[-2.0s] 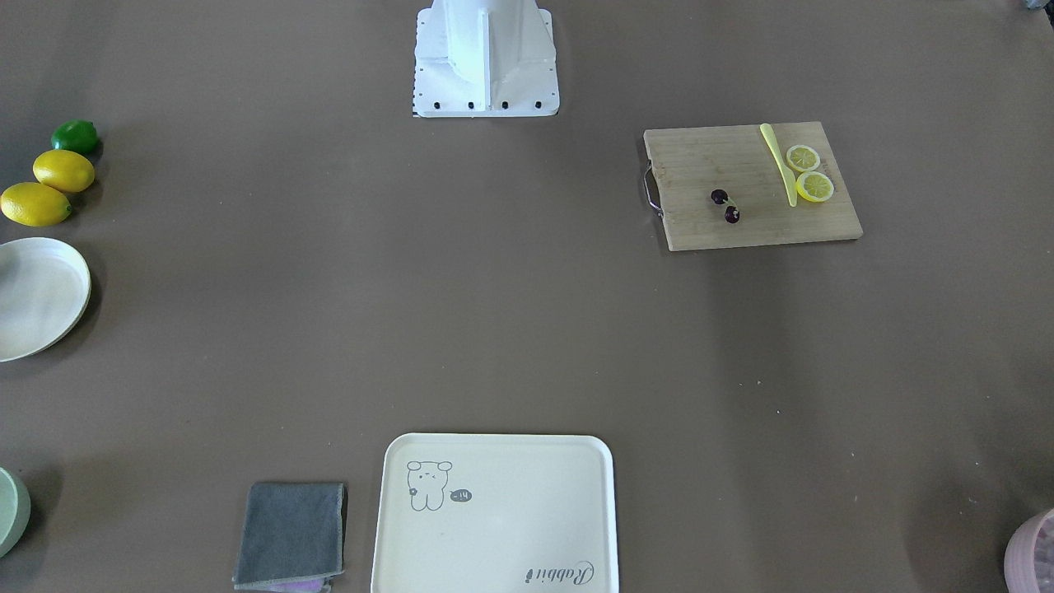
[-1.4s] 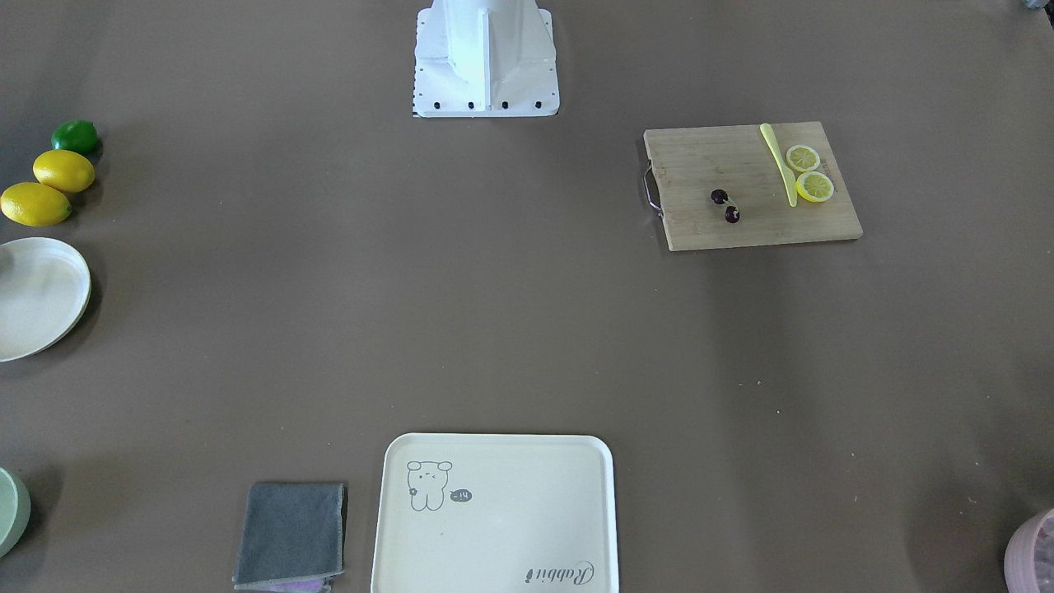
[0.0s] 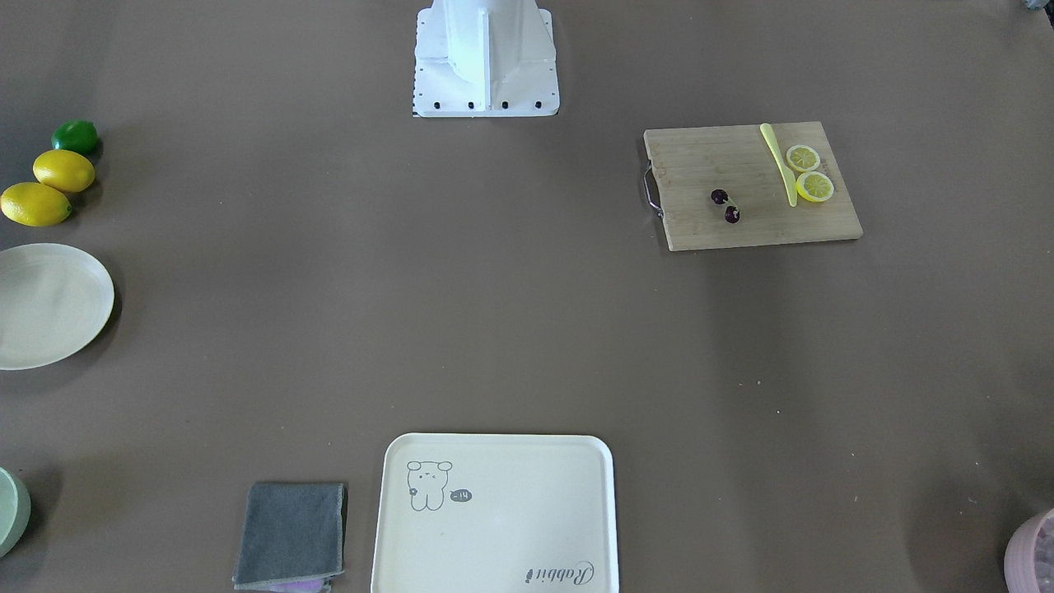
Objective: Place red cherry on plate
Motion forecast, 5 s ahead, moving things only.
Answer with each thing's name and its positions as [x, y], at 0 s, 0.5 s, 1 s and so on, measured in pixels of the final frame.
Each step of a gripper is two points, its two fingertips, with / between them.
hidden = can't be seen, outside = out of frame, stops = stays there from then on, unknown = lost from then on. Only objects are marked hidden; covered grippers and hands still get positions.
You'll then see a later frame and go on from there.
white round plate: [35, 306] [47, 317] [200, 318] [366, 318] [428, 297] [484, 278] stops
robot's left gripper: outside outside outside outside outside [998, 312]/[935, 293] [907, 317]/[847, 303] [869, 309]/[811, 296] [799, 261]/[741, 259] [762, 205]/[704, 214] [765, 196]/[714, 207]
robot's right gripper: outside outside [85, 312]/[83, 313] [293, 311]/[290, 311] [392, 285]/[390, 285] [421, 270]/[418, 270] [421, 272]/[419, 272] [435, 269]/[420, 270] [437, 280]/[384, 281] [368, 311]/[311, 311] [322, 331]/[263, 331]

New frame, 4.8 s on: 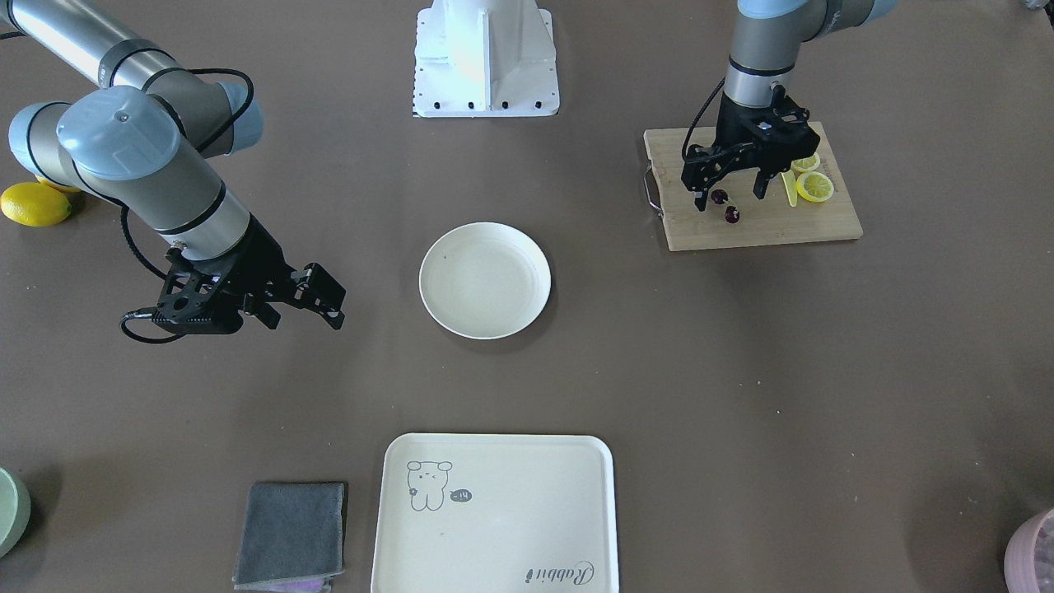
pair of dark red cherries: [726, 206] [726, 206] [726, 206] [722, 210] [705, 227] [688, 243] [629, 254] [537, 261] [495, 266] [478, 271] [474, 272]
robot's left gripper: [757, 198]/[702, 208] [768, 199]/[719, 208] [755, 201]/[718, 208] [739, 205]/[731, 206] [744, 210]/[743, 210] [732, 238]/[731, 239] [639, 257]/[638, 257] [542, 264]/[541, 264] [488, 269]/[487, 269] [484, 272]/[476, 274] [534, 268]/[476, 270]
robot's right gripper: [339, 323]/[280, 323] [312, 335]/[252, 335] [302, 338]/[242, 337] [296, 338]/[237, 337] [288, 335]/[228, 334] [226, 345]/[164, 343] [124, 352]/[55, 350] [52, 342]/outside [42, 339]/outside [38, 333]/outside [27, 330]/outside

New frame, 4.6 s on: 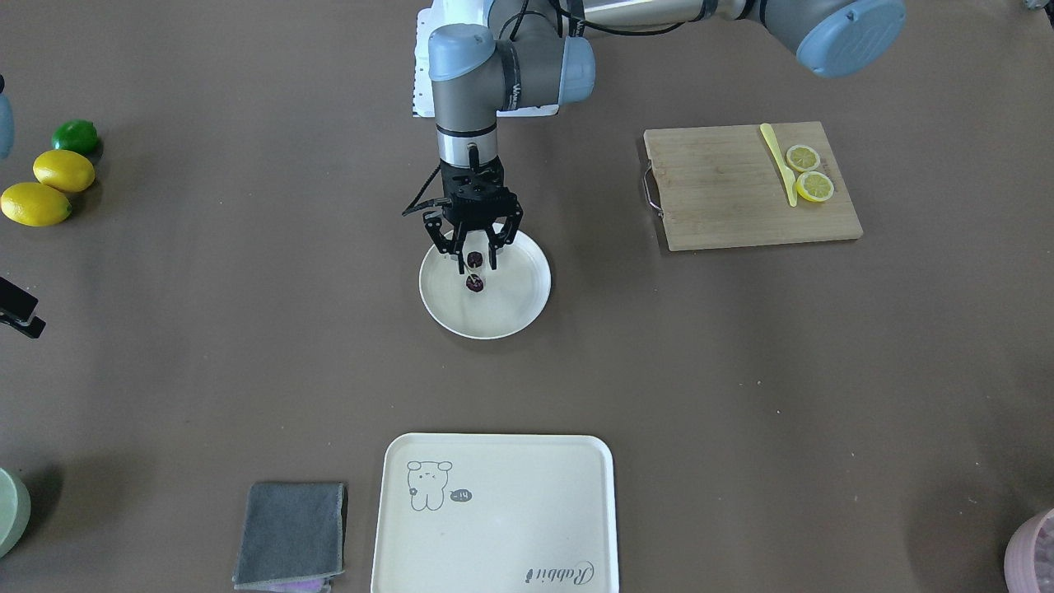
robot's left gripper: [491, 268]/[465, 271] [573, 277]/[512, 278] [777, 317]/[702, 311] [1011, 344]/[926, 340] outside outside outside stops
robot's right gripper: [37, 331]/outside [18, 329]/outside outside outside outside stops

